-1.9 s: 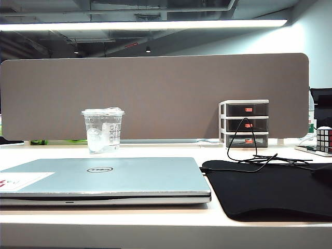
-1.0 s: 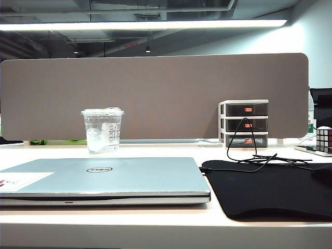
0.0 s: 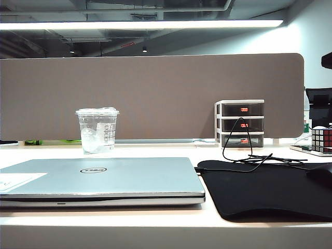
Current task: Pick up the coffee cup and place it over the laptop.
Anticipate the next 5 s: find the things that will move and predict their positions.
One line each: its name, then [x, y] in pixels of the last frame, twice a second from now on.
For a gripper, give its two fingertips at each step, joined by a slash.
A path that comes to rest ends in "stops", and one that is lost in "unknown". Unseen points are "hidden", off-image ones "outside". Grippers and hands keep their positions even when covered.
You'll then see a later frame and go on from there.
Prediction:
clear plastic coffee cup with lid: [98, 130] [100, 130] [101, 130] [101, 130] [101, 130] [101, 130] [101, 130] [101, 130] [102, 130] [101, 120] [102, 106]
robot's left gripper: outside [23, 99]/[53, 89] [60, 111]/[84, 106] [77, 127]/[97, 127] [83, 135]/[102, 137] [89, 139]/[106, 141] [100, 133]/[117, 134] [99, 133]/[117, 134] [105, 130]/[114, 130] [105, 123]/[114, 122] [103, 101]/[113, 99]

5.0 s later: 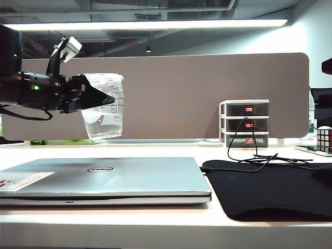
clear plastic coffee cup with lid: [102, 106] [88, 126] [82, 130] [81, 131] stops
robot's left gripper: [104, 102]/[113, 99] [91, 121]/[104, 119] [79, 121]/[100, 117] [77, 121]/[99, 118] [53, 110]/[78, 107] [30, 82]/[57, 74] [16, 74]/[45, 65] outside/[27, 64] outside outside outside
robot's right gripper: [327, 67]/[327, 67] [327, 66]/[327, 66] [326, 65]/[326, 65] [326, 65]/[326, 65] [326, 65]/[326, 65] [326, 65]/[326, 65] [326, 66]/[326, 66] outside outside outside outside

